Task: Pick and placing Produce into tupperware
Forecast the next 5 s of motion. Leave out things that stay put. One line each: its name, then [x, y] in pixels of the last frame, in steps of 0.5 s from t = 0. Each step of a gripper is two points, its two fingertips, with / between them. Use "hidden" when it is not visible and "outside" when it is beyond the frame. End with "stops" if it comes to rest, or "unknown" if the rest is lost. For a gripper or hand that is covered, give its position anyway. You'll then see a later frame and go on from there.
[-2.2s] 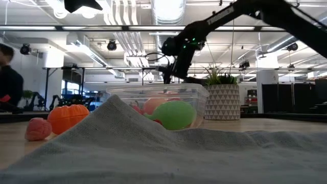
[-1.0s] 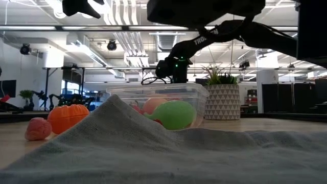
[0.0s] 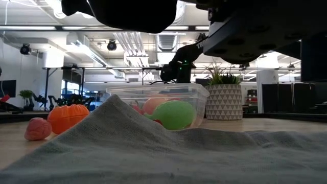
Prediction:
robot's left gripper: [100, 16]/[104, 5] [101, 16]/[104, 5] [100, 26]/[104, 17] [102, 27]/[104, 20] [102, 28]/[105, 20] [102, 28]/[104, 21] [90, 53]/[87, 50] [72, 64]/[60, 57] [53, 91]/[33, 86] [65, 108]/[51, 107] [75, 106]/[54, 106]
robot's right gripper: [176, 117]/[182, 118] [171, 106]/[175, 107] [170, 52]/[173, 55] [185, 71]/[188, 74] [182, 77]/[188, 79] [171, 61]/[183, 65] [161, 38]/[172, 45] [167, 12]/[179, 23] [167, 5]/[179, 17] [170, 7]/[182, 19] [178, 12]/[189, 22]

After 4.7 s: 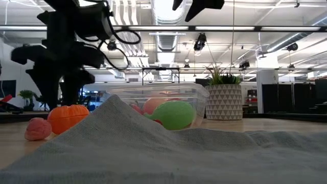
toy strawberry: hidden hidden hidden hidden hidden [106, 74] [142, 37] [147, 66] [140, 110] stops
robot's left gripper: [70, 110]/[54, 109] [73, 110]/[50, 110] [69, 125]/[44, 126] [72, 123]/[54, 124] [72, 122]/[59, 123] [101, 88]/[92, 89] [146, 40]/[143, 34] [149, 68]/[148, 60] [152, 52]/[151, 36] [128, 46]/[125, 31] [106, 61]/[100, 48]
robot's right gripper: [175, 10]/[187, 21] [179, 13]/[190, 23] [179, 13]/[190, 23] [180, 16]/[191, 25] [180, 16]/[191, 25] [180, 16]/[191, 25] [204, 2]/[217, 9] outside outside/[235, 1] outside/[236, 6] [203, 18]/[216, 26]

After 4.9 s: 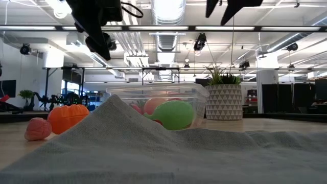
robot's left gripper: [110, 59]/[104, 46] [104, 58]/[98, 48] [95, 64]/[90, 54] [85, 68]/[79, 57] [81, 66]/[76, 56] [81, 68]/[77, 59] [82, 68]/[78, 60] [82, 68]/[78, 60] [82, 68]/[78, 60] [83, 68]/[79, 60] [89, 69]/[86, 61]
robot's right gripper: [209, 18]/[222, 25] [193, 20]/[206, 28] [182, 35]/[196, 43] [164, 68]/[177, 74] [159, 98]/[171, 100] [159, 112]/[171, 113] [164, 117]/[175, 117] [164, 118]/[173, 118] [167, 118]/[173, 118] [161, 86]/[165, 87] [185, 51]/[188, 54]

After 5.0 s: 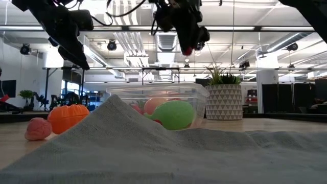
small red toy fruit: [188, 51] [190, 75] hidden hidden hidden hidden hidden hidden hidden hidden hidden
robot's left gripper: [89, 69]/[86, 61] [89, 77]/[86, 70] [89, 78]/[85, 72] [111, 92]/[103, 91] [152, 92]/[142, 97] [163, 103]/[152, 108] [160, 112]/[148, 116] [158, 118]/[148, 121] [155, 122]/[149, 123] [155, 121]/[151, 123] [155, 95]/[152, 96]
robot's right gripper: [185, 51]/[188, 54] [187, 73]/[190, 77] [169, 56]/[176, 59] [187, 11]/[197, 16] [213, 7]/[223, 12] [236, 7]/[243, 12] [248, 11]/[256, 17] [247, 12]/[255, 18] [245, 11]/[253, 17] stops

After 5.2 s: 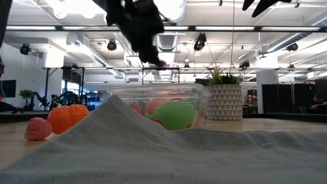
clear plastic container: [159, 107] [159, 107] [159, 107] [161, 107] [166, 107] [170, 107] [197, 108] stops
green toy vegetable: [173, 115] [173, 115] [173, 115] [176, 115] [183, 115] [190, 115] [215, 116] stops
toy peach: [158, 109] [158, 109] [158, 109] [159, 109] [164, 109] [168, 110] [191, 111] stops
toy tomato with green top: [132, 116] [132, 116] [132, 116] [134, 116] [140, 116] [145, 116] [170, 116] stops
small red toy fruit: [161, 64] [157, 61] [149, 89] [146, 106] [148, 105] [151, 105] hidden hidden hidden hidden hidden
robot's left gripper: [162, 67]/[160, 64] [155, 67]/[154, 62] [144, 69]/[142, 58] [95, 75]/[83, 64] [97, 88]/[84, 77] [119, 94]/[107, 81] [143, 99]/[138, 90] [103, 61]/[91, 42] [82, 30]/[68, 1] [39, 50]/[13, 18] [20, 45]/outside
robot's right gripper: [244, 11]/[252, 17] [240, 13]/[250, 21] [230, 14]/[242, 24] [222, 11]/[234, 26] [189, 13]/[198, 26] [196, 21]/[200, 25] [202, 19]/[205, 23] [203, 17]/[204, 28] [199, 50]/[203, 63] [205, 47]/[204, 65] [151, 93]/[169, 101]

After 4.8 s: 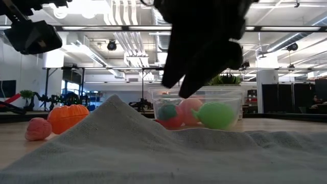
toy peach: [191, 111] [191, 111] [193, 111] [195, 111] [197, 111] [202, 111] [202, 111] [202, 111] [197, 111] stops
robot's left gripper: [19, 46]/outside [43, 49]/[3, 25] [49, 52]/[10, 33] [51, 53]/[13, 36] [52, 53]/[14, 36] [52, 53]/[14, 36] [52, 53]/[15, 36] stops
robot's right gripper: [169, 83]/[183, 94] [137, 108]/[155, 111] [142, 116]/[160, 116] [147, 127]/[166, 127] [139, 118]/[159, 121] [164, 95]/[187, 98] [158, 107]/[189, 114] [147, 107]/[171, 115] [145, 115]/[169, 123] [145, 95]/[170, 103] [151, 100]/[178, 108]

